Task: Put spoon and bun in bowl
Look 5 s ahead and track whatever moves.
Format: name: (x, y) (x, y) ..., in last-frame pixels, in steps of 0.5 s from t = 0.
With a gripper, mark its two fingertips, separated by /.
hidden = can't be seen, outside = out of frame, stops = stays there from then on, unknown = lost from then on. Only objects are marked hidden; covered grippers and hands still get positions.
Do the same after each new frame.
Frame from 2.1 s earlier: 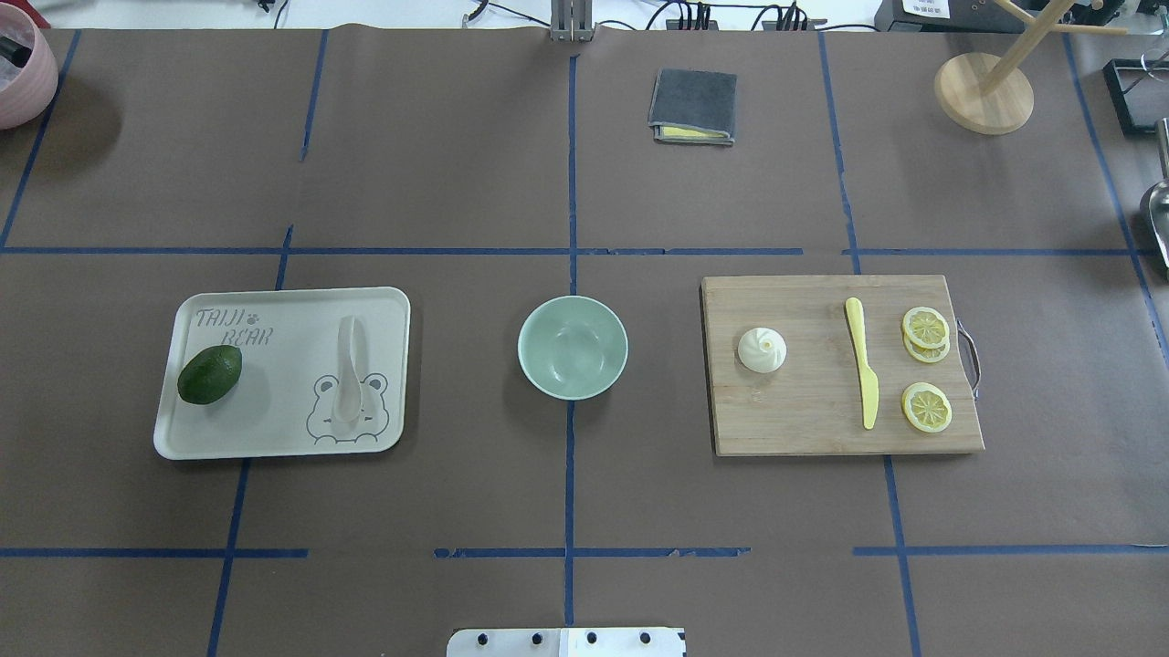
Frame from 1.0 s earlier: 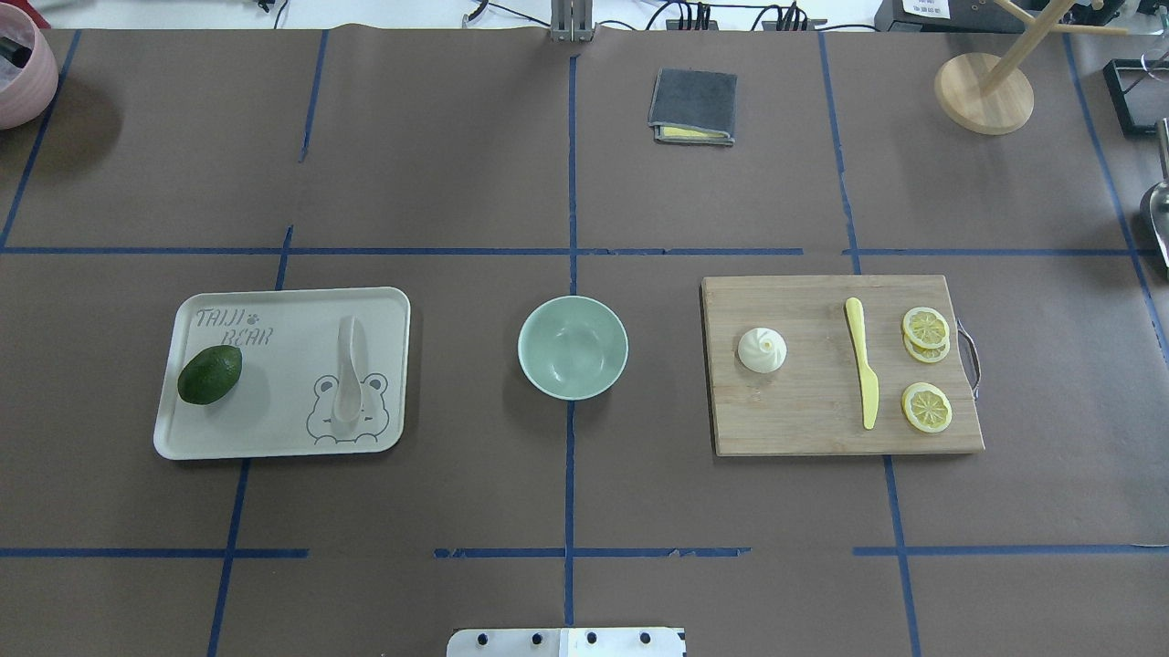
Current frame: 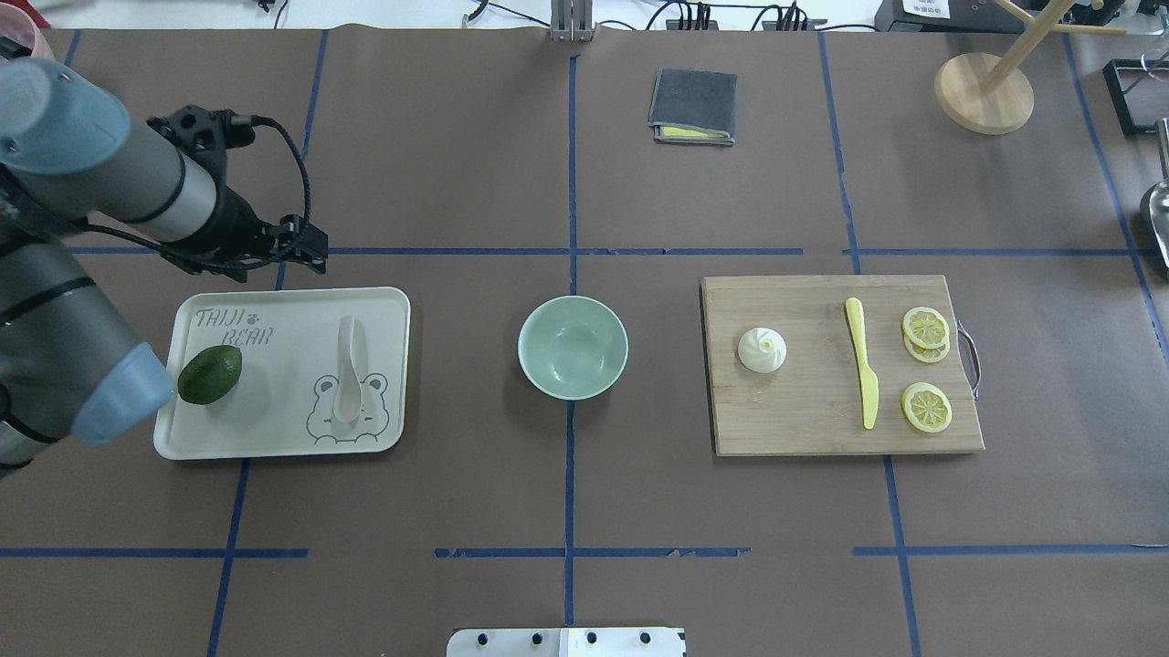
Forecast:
white soup spoon: (349, 376) (349, 376) (349, 376) (349, 376) (348, 375) (346, 373) (345, 355) (382, 321) (457, 282) (524, 295) (540, 308)
robot's left gripper: (243, 273)/(316, 267) (300, 322)/(368, 313) (317, 345)/(378, 339) (319, 352)/(373, 346) (324, 354)/(369, 349) (341, 354)/(353, 352) (336, 338)/(348, 336) (360, 282)/(373, 279) (439, 251)/(451, 245) (501, 264)/(512, 257) (518, 276)/(528, 269)
robot's right gripper: outside outside (1144, 186)/outside (1064, 183)/(1131, 192) (1037, 183)/(1105, 194) (1023, 181)/(1091, 193) (942, 201)/(1011, 213) (829, 250)/(898, 261) (765, 322)/(833, 326) (741, 356)/(808, 357) (740, 356)/(795, 357)

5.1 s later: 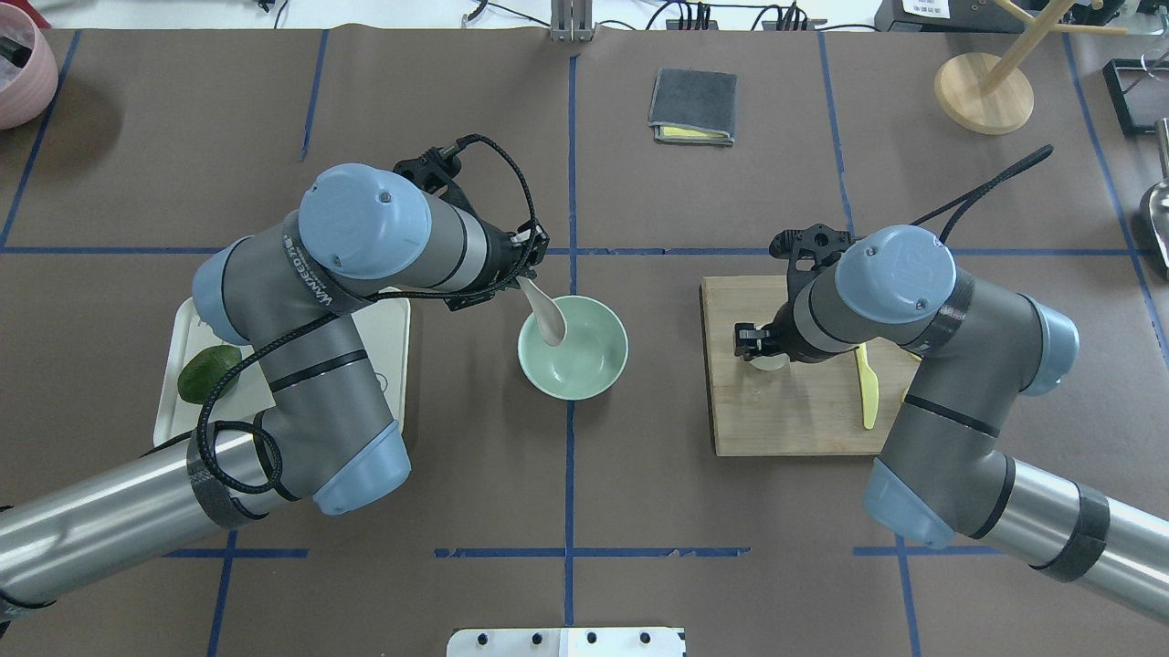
white soup spoon: (543, 310) (546, 322) (554, 329) (561, 335) stops
white steamed bun: (767, 349) (768, 330) (758, 303) (746, 298) (710, 305) (633, 324) (587, 338) (590, 348) (593, 359) (574, 364) (561, 365)
robot's left gripper: (518, 279)/(528, 272) (521, 290)/(531, 283) (529, 299)/(539, 292) (517, 311)/(559, 283) (443, 279)/(510, 250) (308, 201)/(387, 194) (137, 120)/(225, 136) outside/(35, 98) outside outside outside
robot's right gripper: (744, 353)/(793, 354) (762, 334)/(772, 334) (747, 308)/(758, 309) (747, 305)/(754, 305) (706, 306)/(714, 307) (630, 330)/(637, 330) (577, 331)/(584, 331) (552, 320)/(564, 321) (516, 310)/(587, 313) (520, 303)/(596, 307) (662, 248)/(745, 244)

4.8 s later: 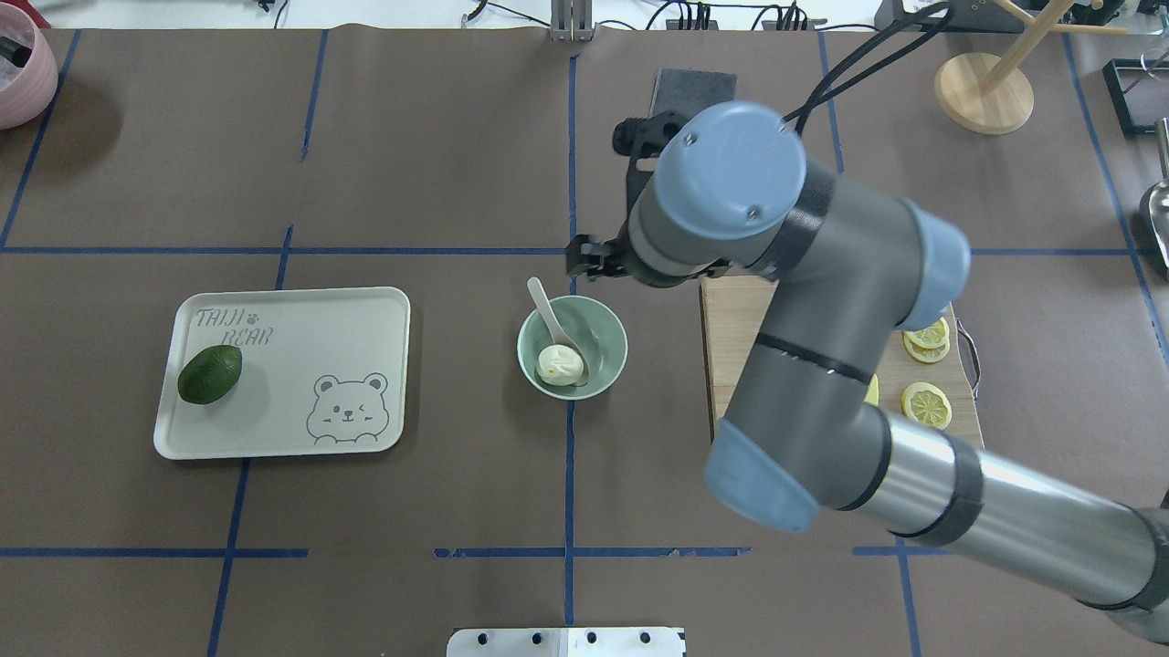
robot's right gripper: (590, 274)/(669, 276) (809, 209)/(895, 197) (1066, 181)/(1145, 163) outside outside outside outside outside stops

